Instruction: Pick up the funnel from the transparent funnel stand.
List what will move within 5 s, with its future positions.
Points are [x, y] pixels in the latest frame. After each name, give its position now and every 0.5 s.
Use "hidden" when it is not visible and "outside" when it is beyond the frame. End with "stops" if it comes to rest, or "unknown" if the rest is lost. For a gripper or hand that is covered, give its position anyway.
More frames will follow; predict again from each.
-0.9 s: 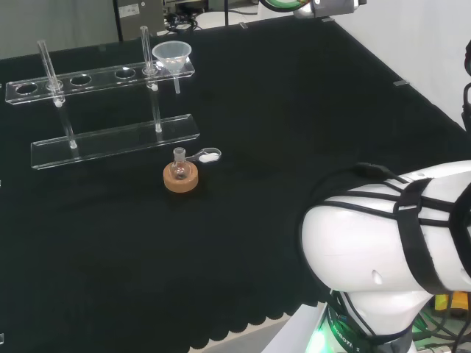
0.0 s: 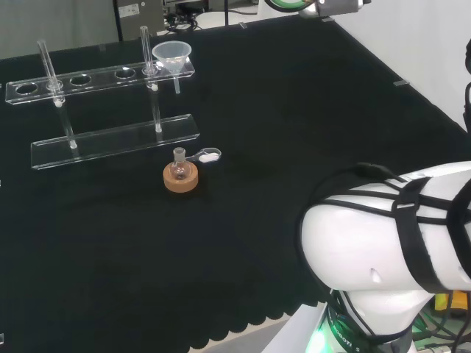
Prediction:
robot's hand: outside outside outside outside outside [145, 24] [134, 41] [138, 39] [137, 14] [146, 29] [152, 40]

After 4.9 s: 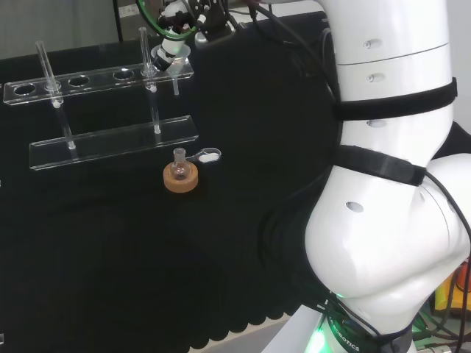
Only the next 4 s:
translucent plastic funnel: [171, 60] [171, 60] [171, 60] [171, 61] [171, 62] [171, 62] [171, 61] [170, 48] [170, 31]
robot's hand: [152, 38] [152, 44] [152, 46] [162, 50] [164, 52] [165, 52] [164, 54] [162, 40] [165, 17]

